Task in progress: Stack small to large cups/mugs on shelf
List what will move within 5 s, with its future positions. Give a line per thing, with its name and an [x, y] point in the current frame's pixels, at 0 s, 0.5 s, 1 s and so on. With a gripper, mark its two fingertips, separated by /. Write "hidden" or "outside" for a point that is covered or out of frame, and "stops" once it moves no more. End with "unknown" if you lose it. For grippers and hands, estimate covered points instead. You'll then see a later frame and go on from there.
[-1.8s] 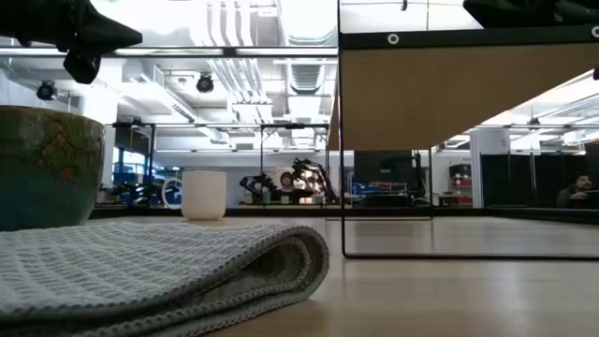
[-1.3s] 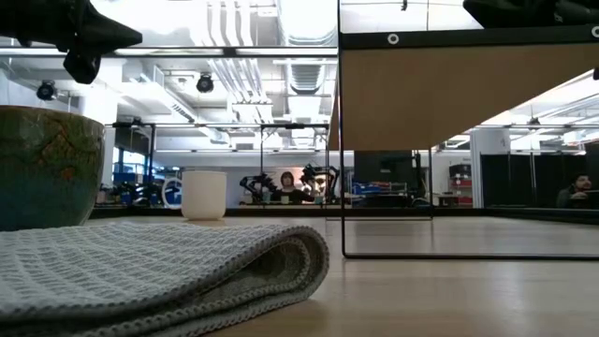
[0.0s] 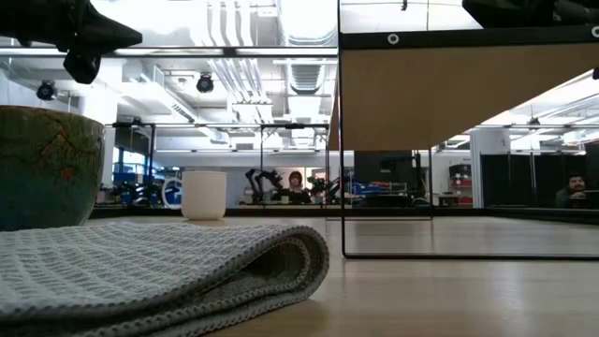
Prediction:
white mug: [197, 195] [197, 195] [197, 195] [197, 195] [197, 195] [197, 195] [197, 195] [197, 195] [197, 195] [197, 195] [221, 143]
robot's left gripper: [146, 44]/[146, 44] [146, 44]/[146, 44] [151, 31]/[151, 31] [171, 18]/[171, 18] [220, 26]/[220, 26] [224, 67]/[224, 67] [221, 114]/[223, 115] [215, 157]/[216, 157] [216, 167]/[218, 167] [215, 179]/[216, 179] [206, 150]/[206, 150]
robot's right gripper: [461, 21]/[461, 21] [461, 16]/[461, 16] outside outside outside outside stops

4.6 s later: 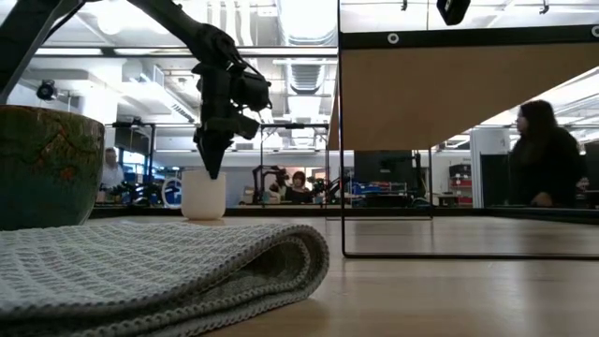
white mug: [197, 195] [227, 130] [263, 73] [308, 83] [345, 93] [352, 101] [355, 107] stops
robot's left gripper: [215, 179]/[215, 179] [206, 132]/[206, 132] [263, 50]/[263, 50] [329, 39]/[329, 39] [342, 63]/[342, 63] [353, 63]/[353, 63] [352, 69]/[352, 69] [357, 68]/[357, 66] [365, 47]/[365, 45] [295, 12]/[295, 6] [238, 11]/[239, 4]
robot's right gripper: outside outside outside outside outside [413, 6]/[413, 6] [408, 42]/[408, 42] [402, 75]/[402, 75] [402, 70]/[402, 70] [397, 27]/[397, 27] outside

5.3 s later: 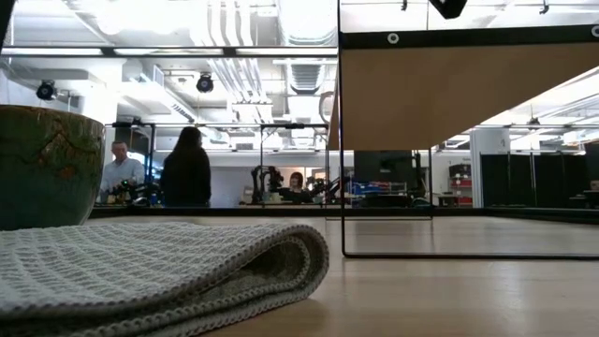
large green glazed mug: [39, 170] [39, 170] [39, 170] [40, 170] [41, 170] [44, 170] [45, 172] [65, 161] [126, 136] [193, 102] [255, 54]
robot's left gripper: outside outside [50, 90]/[52, 86] [54, 109]/[58, 106] [88, 126]/[92, 122] [75, 125]/[80, 121] [52, 128]/[55, 126] [73, 121]/[74, 121] [148, 84]/[148, 84] [214, 49]/[214, 49] [260, 1]/[260, 1]

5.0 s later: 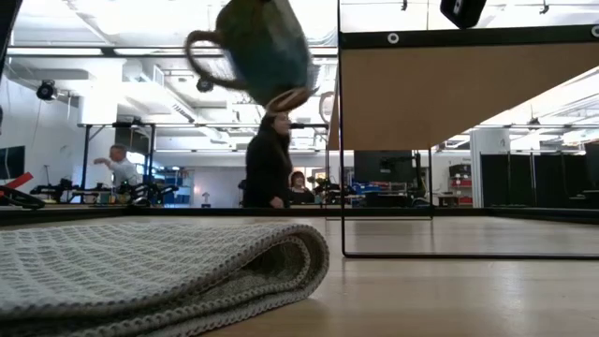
large green glazed mug: [255, 54] [291, 51] [327, 48] [358, 47] [362, 50] [364, 51] [367, 54] [372, 52] stops
robot's left gripper: [260, 1]/[260, 1] outside outside outside outside [367, 6]/[368, 4] [372, 7]/[373, 5] [380, 1]/outside [383, 2]/outside [391, 5]/[392, 3] [393, 5]/[394, 3]
robot's right gripper: outside [411, 23]/[411, 23] [425, 52]/[425, 52] [430, 48]/[430, 48] [435, 66]/[435, 66] [435, 67]/[435, 67] [430, 83]/[430, 83] stops

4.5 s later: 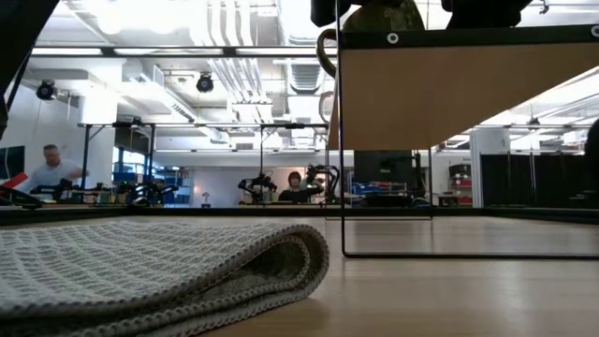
robot's left gripper: [391, 5]/[392, 3] [393, 5]/[394, 3] outside outside [346, 1]/[347, 0] [318, 63]/[318, 63] [317, 91]/[317, 91] [331, 82]/[331, 82] [338, 77]/[338, 77] [346, 74]/[346, 74] [341, 72]/[341, 72]
robot's right gripper: [427, 83]/[427, 83] [427, 83]/[427, 83] [428, 81]/[428, 81] [459, 42]/[459, 42] [498, 3]/[498, 3] outside outside outside outside outside outside

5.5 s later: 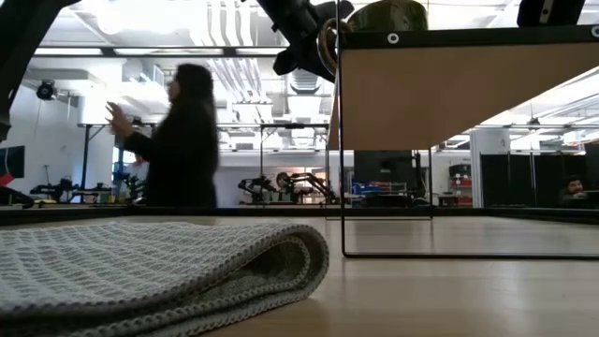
robot's left gripper: [341, 80]/[341, 80] [347, 60]/[347, 60] outside outside outside outside outside outside stops

